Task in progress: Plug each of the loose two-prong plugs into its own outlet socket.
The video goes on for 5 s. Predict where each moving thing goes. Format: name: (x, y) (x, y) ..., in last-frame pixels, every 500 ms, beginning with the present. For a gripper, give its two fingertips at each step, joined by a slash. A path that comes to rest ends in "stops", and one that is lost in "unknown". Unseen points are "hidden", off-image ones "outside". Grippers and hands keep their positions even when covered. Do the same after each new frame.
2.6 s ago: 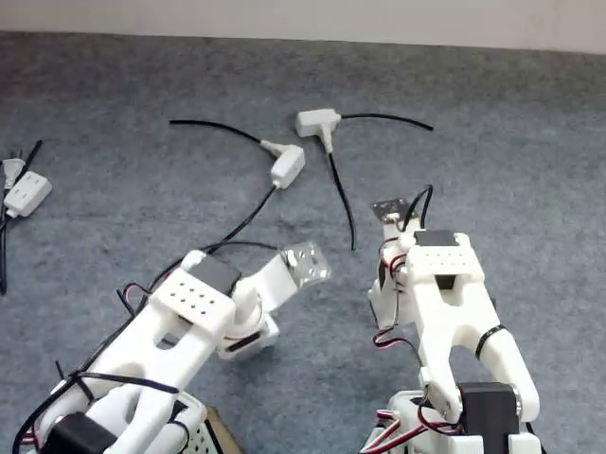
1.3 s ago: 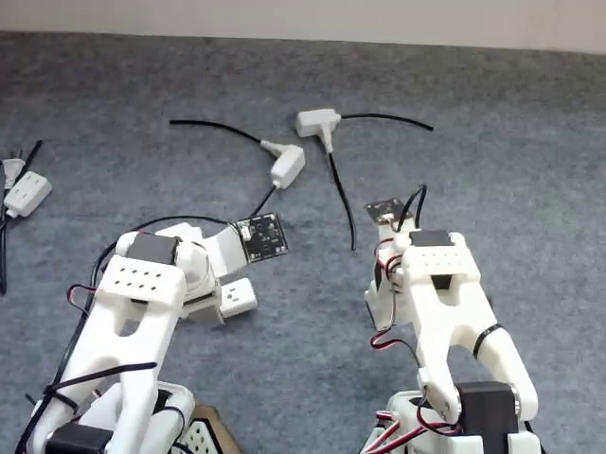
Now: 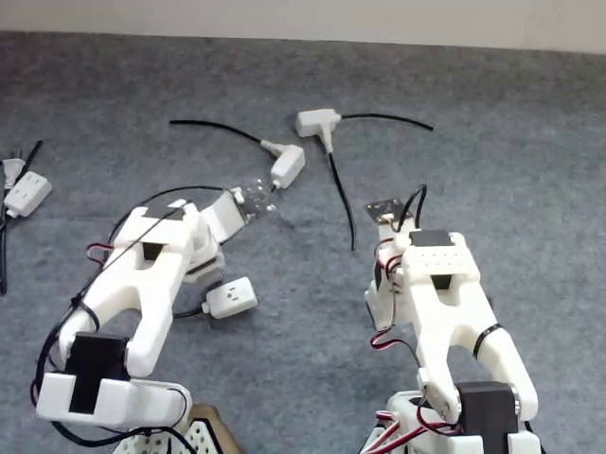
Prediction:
white outlet socket with black cord: (226, 300) (229, 310) (235, 302) (243, 284) (244, 277) (238, 277) (247, 347) (237, 380) (233, 389) (233, 391) (239, 368)
left gripper: (202, 270)/(217, 288) (211, 296)/(221, 323) (218, 299)/(226, 329) (228, 281)/(237, 311) (231, 270)/(242, 302) (223, 269)/(230, 297) (231, 332)/(224, 358) (217, 323)/(205, 364) (211, 343)/(193, 389) (205, 365)/(191, 399) (207, 352)/(199, 379)
right gripper: (400, 302)/(489, 303) (400, 302)/(489, 303) (400, 302)/(489, 303) (400, 302)/(489, 303) (400, 302)/(489, 303) (400, 302)/(489, 303) (400, 302)/(489, 303) (400, 302)/(489, 303) (390, 311)/(478, 303) (387, 317)/(475, 307) (386, 318)/(474, 308)

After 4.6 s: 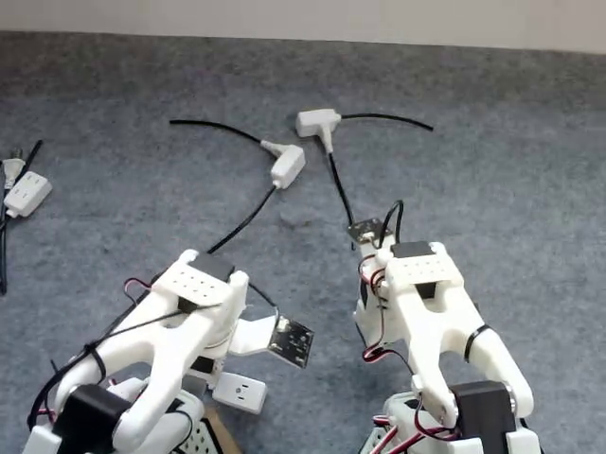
white outlet socket with black cord: (233, 391) (240, 362) (244, 346) (244, 347) (255, 313) (259, 303) (255, 325) (251, 346) stops
left gripper: (204, 369)/(190, 400) (208, 348)/(201, 374) (211, 333)/(207, 356) (212, 329)/(204, 349) (209, 292)/(204, 313) (193, 265)/(198, 297) (168, 260)/(190, 306) (143, 255)/(181, 315) (125, 254)/(175, 308) (110, 254)/(169, 304) (102, 256)/(164, 304)
right gripper: (386, 318)/(474, 308) (386, 318)/(474, 308) (386, 318)/(474, 308) (386, 318)/(474, 308) (386, 318)/(474, 308) (384, 319)/(472, 307) (379, 321)/(467, 306) (375, 323)/(462, 305) (327, 331)/(390, 286) (295, 335)/(343, 273) (288, 333)/(333, 266)

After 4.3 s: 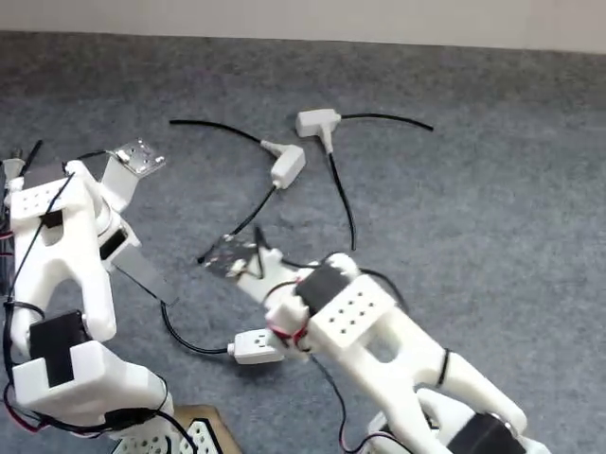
white outlet socket with black cord: (251, 346) (251, 344) (252, 342) (251, 348) (248, 376) (248, 376) hidden hidden hidden (244, 371) hidden
left gripper: (114, 253)/(171, 304) (106, 255)/(166, 304) (97, 258)/(161, 304) (89, 260)/(155, 305) (80, 263)/(148, 306) (69, 269)/(138, 309) (69, 269)/(138, 309) (68, 269)/(138, 309) (65, 270)/(136, 310) (61, 271)/(133, 311) (64, 280)/(132, 327)
right gripper: (298, 336)/(347, 275) (291, 334)/(337, 268) (283, 332)/(328, 262) (279, 332)/(324, 261) (286, 341)/(343, 281) (284, 355)/(331, 287) (253, 380)/(266, 297) (256, 391)/(271, 311) (262, 389)/(274, 322) (268, 388)/(277, 332) (255, 387)/(260, 319)

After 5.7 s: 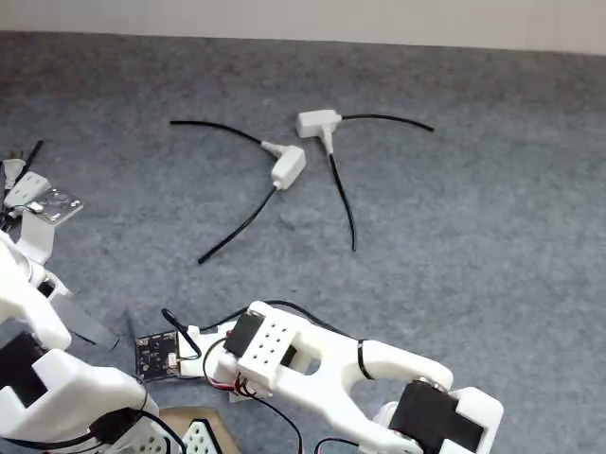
white outlet socket with black cord: (227, 382) (223, 380) hidden hidden (261, 315) stops
left gripper: (46, 298)/(116, 346) (53, 293)/(121, 344) (62, 290)/(132, 337) (71, 286)/(143, 330) (82, 282)/(152, 327) (137, 278)/(186, 329) (181, 292)/(212, 360) (197, 300)/(198, 381) (209, 297)/(210, 379) (231, 287)/(252, 341) (253, 288)/(259, 312)
right gripper: (239, 394)/(239, 351) (234, 393)/(240, 358) (256, 351)/(274, 326) (279, 308)/(309, 294) (265, 316)/(306, 286) (348, 288)/(423, 256) (379, 294)/(459, 267) (380, 301)/(460, 277) (395, 298)/(476, 282) (423, 296)/(503, 292) (426, 305)/(506, 304)

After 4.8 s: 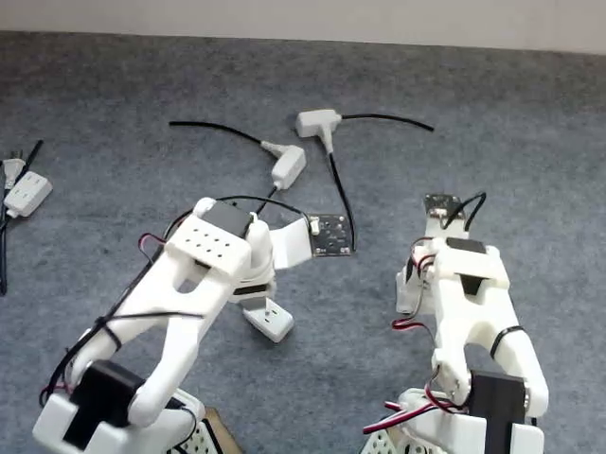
white outlet socket with black cord: (262, 314) (268, 310) (266, 317) (263, 327) (269, 326) (270, 321) (266, 325) (266, 325) (266, 325) (268, 295) (272, 245)
left gripper: (249, 287)/(255, 310) (259, 291)/(265, 316) (255, 304)/(258, 332) (247, 319)/(248, 349) (246, 312)/(248, 341) (245, 291)/(249, 315) (241, 295)/(240, 320) (241, 311)/(230, 356) (249, 309)/(232, 354) (251, 282)/(241, 315) (245, 243)/(247, 265)

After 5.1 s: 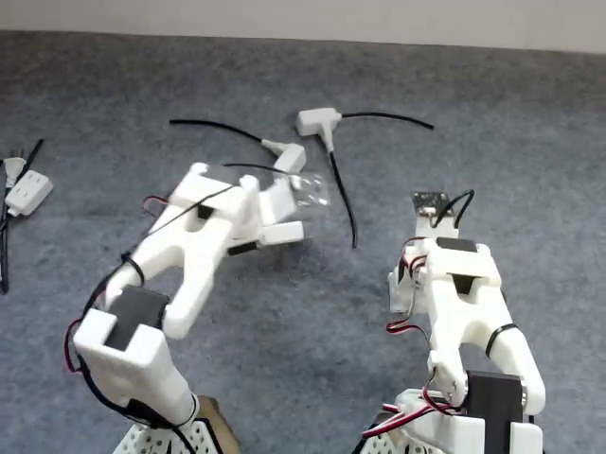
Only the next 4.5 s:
white outlet socket with black cord: (273, 235) (261, 303) (253, 330) (249, 299) (245, 285) stops
left gripper: (244, 236)/(248, 254) (225, 293)/(221, 312) (210, 309)/(205, 329) (198, 269)/(200, 289) (183, 261)/(189, 279) (171, 292)/(180, 309) (106, 270)/(122, 274) (74, 273)/(109, 284) (49, 306)/(89, 342) (0, 284)/(16, 290)
right gripper: (419, 304)/(500, 301) (416, 305)/(498, 298) (413, 305)/(495, 297) (412, 305)/(494, 296) (402, 306)/(485, 294) (377, 308)/(461, 289) (345, 293)/(426, 258) (325, 272)/(412, 236) (316, 272)/(405, 236) (316, 272)/(405, 236)

